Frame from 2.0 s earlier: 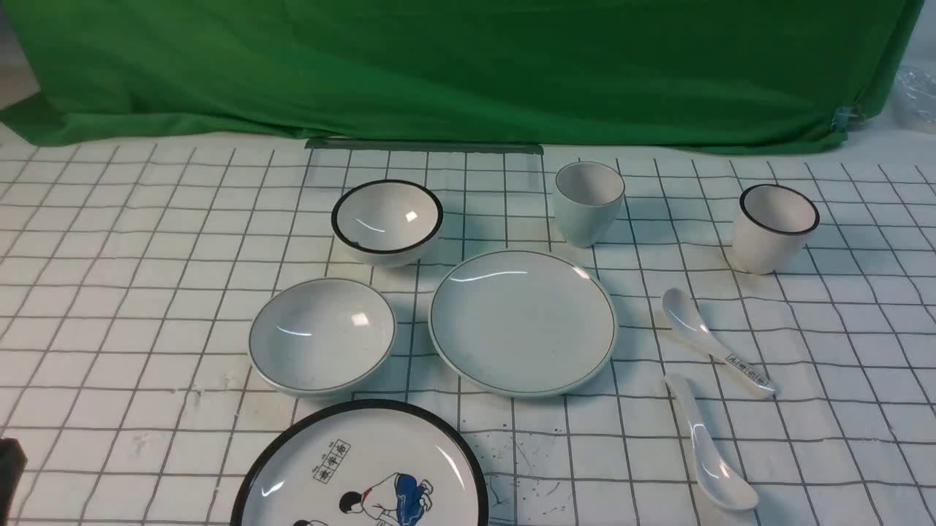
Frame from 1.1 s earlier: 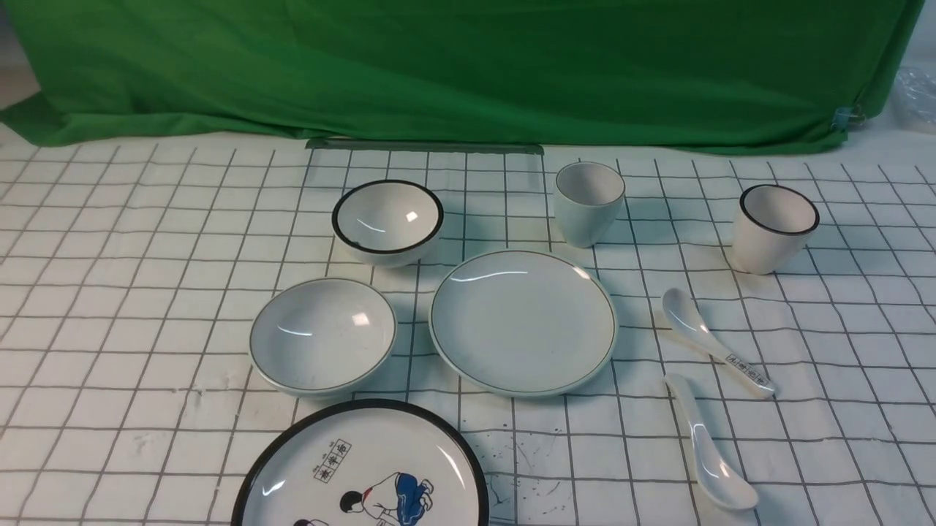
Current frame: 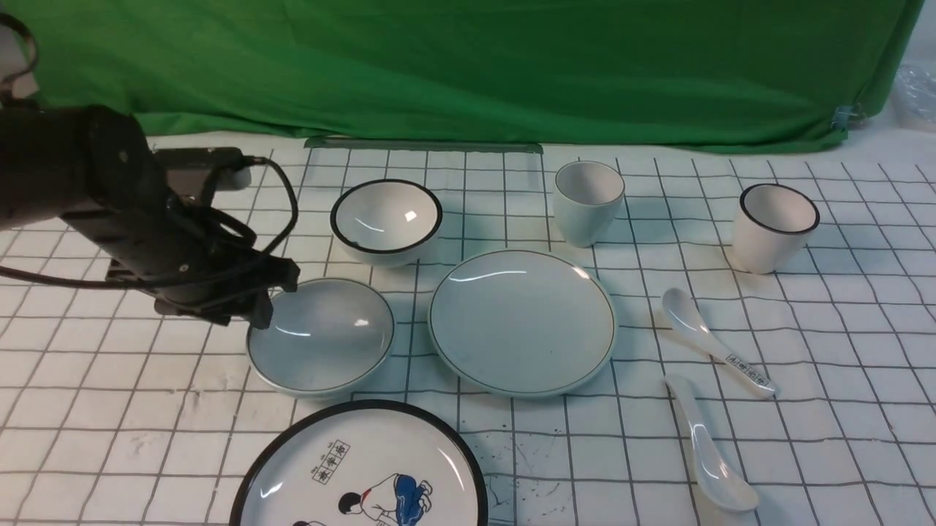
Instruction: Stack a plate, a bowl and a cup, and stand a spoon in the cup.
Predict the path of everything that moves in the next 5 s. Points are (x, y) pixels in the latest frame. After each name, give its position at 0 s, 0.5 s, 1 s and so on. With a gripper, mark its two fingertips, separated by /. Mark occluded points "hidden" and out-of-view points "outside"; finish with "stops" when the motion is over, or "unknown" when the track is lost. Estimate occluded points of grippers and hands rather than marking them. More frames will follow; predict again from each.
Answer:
pale thin-rimmed bowl: (322, 338) (316, 336) (427, 276) (467, 285) (508, 295) (529, 300) stops
pale thin-rimmed cup: (588, 202) (588, 202) (588, 202) (588, 202) (588, 202) (588, 202) (590, 192) (573, 201) (538, 267) (530, 278) (533, 279)
robot's left gripper: (233, 312)/(263, 313) (257, 341)/(271, 341) (354, 267)/(358, 267) (470, 273)/(473, 273) (477, 297)/(481, 296) (465, 282)/(505, 279) (394, 154)/(395, 154) (320, 167)/(320, 167) (307, 177)/(307, 177) (307, 164)/(307, 164) (309, 198)/(310, 198)
robot's right gripper: outside (928, 365)/(933, 365) (875, 266)/(880, 266) (690, 154)/(709, 153) (611, 171)/(644, 169) (604, 183)/(633, 181) (634, 123)/(643, 123) (569, 203)/(578, 200) (547, 245)/(561, 239) (647, 213)/(682, 196) (685, 372)/(732, 351)

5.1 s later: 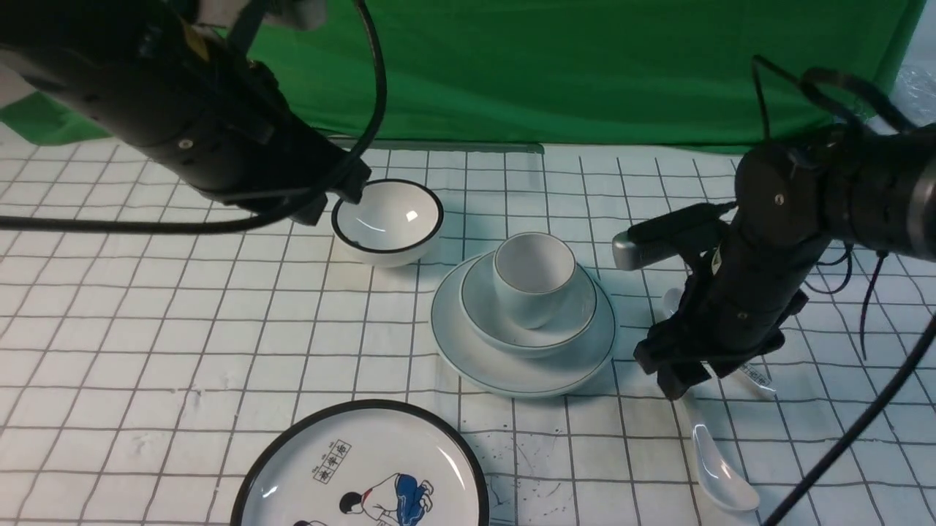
plain white spoon: (711, 449) (728, 403) (563, 210) (529, 197) (524, 225) (520, 241) stops
robot's left gripper: (311, 203)/(311, 203) (306, 220)/(306, 220) (312, 196)/(312, 196) (300, 179)/(301, 179) (300, 179)/(301, 179) (275, 148)/(275, 148) (133, 232)/(133, 232) (99, 347)/(99, 347) (103, 354)/(104, 354) outside (26, 461)/(26, 461)
robot's right gripper: (669, 385)/(715, 365) (676, 369)/(693, 362) (531, 101)/(551, 98) (511, 147)/(529, 141) (506, 168)/(529, 161) (628, 155)/(636, 152) outside outside outside outside outside

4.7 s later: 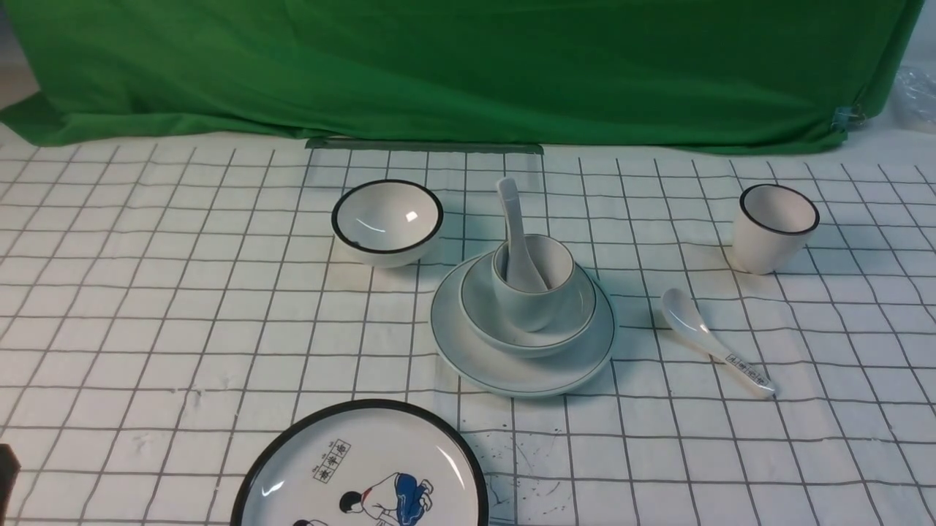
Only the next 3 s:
robot's left gripper: outside (28, 461)/(28, 461) stops

